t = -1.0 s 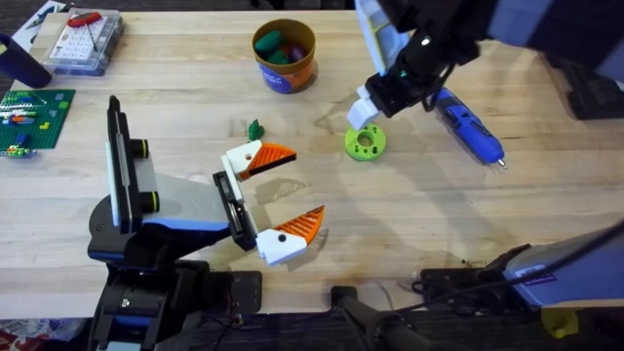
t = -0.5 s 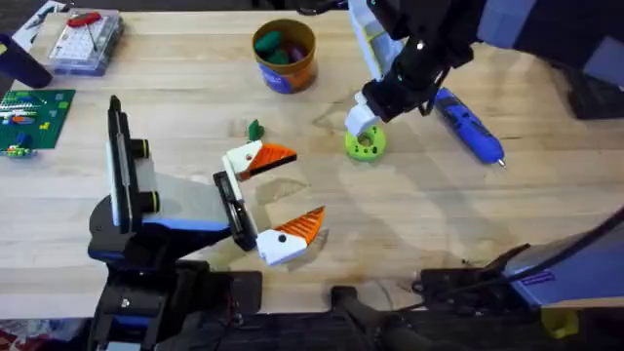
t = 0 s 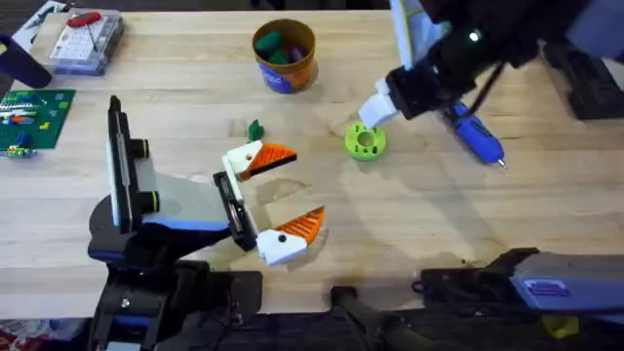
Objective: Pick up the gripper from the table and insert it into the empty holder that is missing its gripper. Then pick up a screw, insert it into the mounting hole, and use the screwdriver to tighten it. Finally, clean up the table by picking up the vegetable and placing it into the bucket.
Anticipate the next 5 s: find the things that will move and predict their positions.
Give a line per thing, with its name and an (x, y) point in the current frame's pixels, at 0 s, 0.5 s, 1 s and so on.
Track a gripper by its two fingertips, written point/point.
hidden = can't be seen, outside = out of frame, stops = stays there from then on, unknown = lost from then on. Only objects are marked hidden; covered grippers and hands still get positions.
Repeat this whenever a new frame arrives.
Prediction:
robot's right gripper: (377, 123)/(412, 108) (393, 154)/(428, 141) (374, 155)/(406, 144) (367, 154)/(397, 144) (368, 152)/(388, 145) (369, 151)/(385, 145) (371, 150)/(385, 144) (373, 150)/(383, 146) (375, 151)/(384, 147) stops

